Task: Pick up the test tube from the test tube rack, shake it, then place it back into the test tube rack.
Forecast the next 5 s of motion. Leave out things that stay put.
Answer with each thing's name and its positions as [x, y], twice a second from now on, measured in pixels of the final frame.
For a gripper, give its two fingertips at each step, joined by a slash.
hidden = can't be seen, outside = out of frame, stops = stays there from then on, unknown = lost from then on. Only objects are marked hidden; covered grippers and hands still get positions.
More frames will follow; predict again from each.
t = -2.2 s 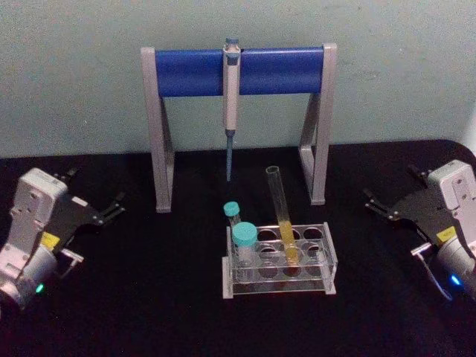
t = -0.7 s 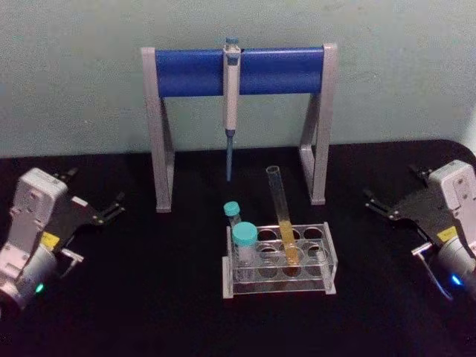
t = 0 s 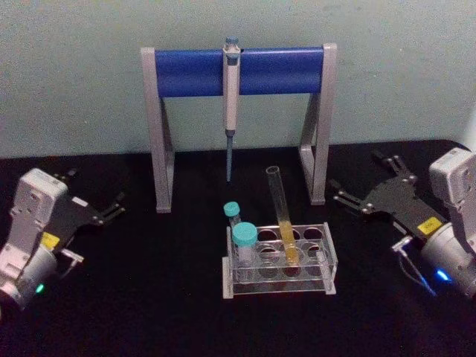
glass test tube with yellow liquid: [283, 219] [283, 219] [283, 219] [283, 219] [283, 219] [283, 219] [283, 219] [284, 216] [286, 214] [284, 213] [288, 195]
robot's right gripper: [335, 181]/[376, 153] [292, 190]/[328, 158] [271, 201]/[304, 168] [266, 202]/[298, 171] [265, 203]/[296, 171] [264, 203]/[295, 171] [267, 199]/[293, 173] [275, 192]/[286, 181] [277, 190]/[285, 183] [277, 190]/[284, 183] [277, 179]/[285, 171]

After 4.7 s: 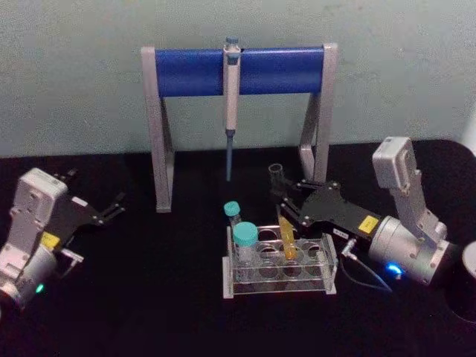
glass test tube with yellow liquid: [283, 212] [291, 183] [309, 157] [312, 154] [295, 174] [326, 194] [321, 175] [318, 166] [316, 185] [325, 167] [321, 161]
robot's right gripper: [276, 189]/[283, 181] [285, 163]/[293, 154] [312, 134]/[321, 126] [312, 132]/[322, 125] [295, 153]/[302, 144] [322, 169]/[330, 161] [339, 137]/[349, 130] [312, 138]/[321, 131] [315, 161]/[322, 152] [335, 146]/[345, 137] [317, 133]/[326, 126]

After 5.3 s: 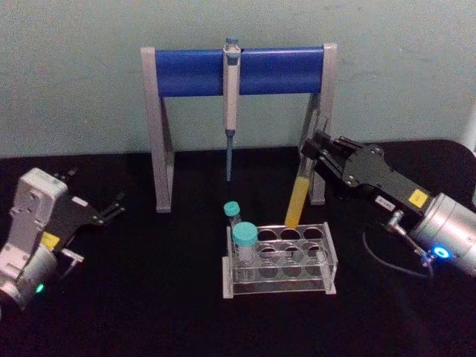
glass test tube with yellow liquid: [306, 169] [327, 188] [343, 162] [323, 159] [315, 173] [323, 182] [309, 183] [297, 186] [291, 192] [289, 202] [288, 209]
robot's right gripper: [310, 141]/[318, 134] [327, 172]/[334, 162] [343, 135]/[353, 127] [314, 132]/[324, 125] [316, 151]/[324, 143] [320, 159]/[328, 150] [308, 158]/[315, 150] [294, 162]/[302, 155] [287, 167]/[295, 160] [286, 179]/[293, 172] [285, 185]/[292, 178]

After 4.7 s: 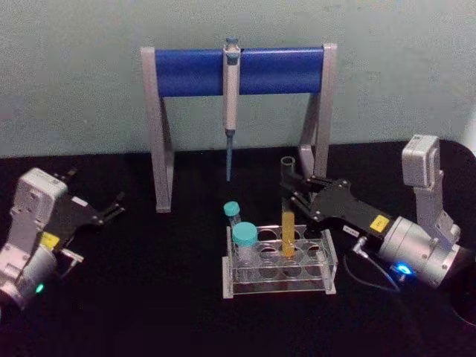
glass test tube with yellow liquid: [288, 207] [288, 210] [288, 214] stops
robot's right gripper: [285, 183]/[292, 176] [284, 187]/[291, 180] [283, 191]/[290, 184] [283, 194]/[290, 187] [284, 193]/[291, 186] [279, 196]/[293, 182] [272, 203]/[299, 176] [281, 189]/[313, 160] [348, 142]/[397, 124] [349, 176]/[394, 161] [348, 182]/[392, 167]

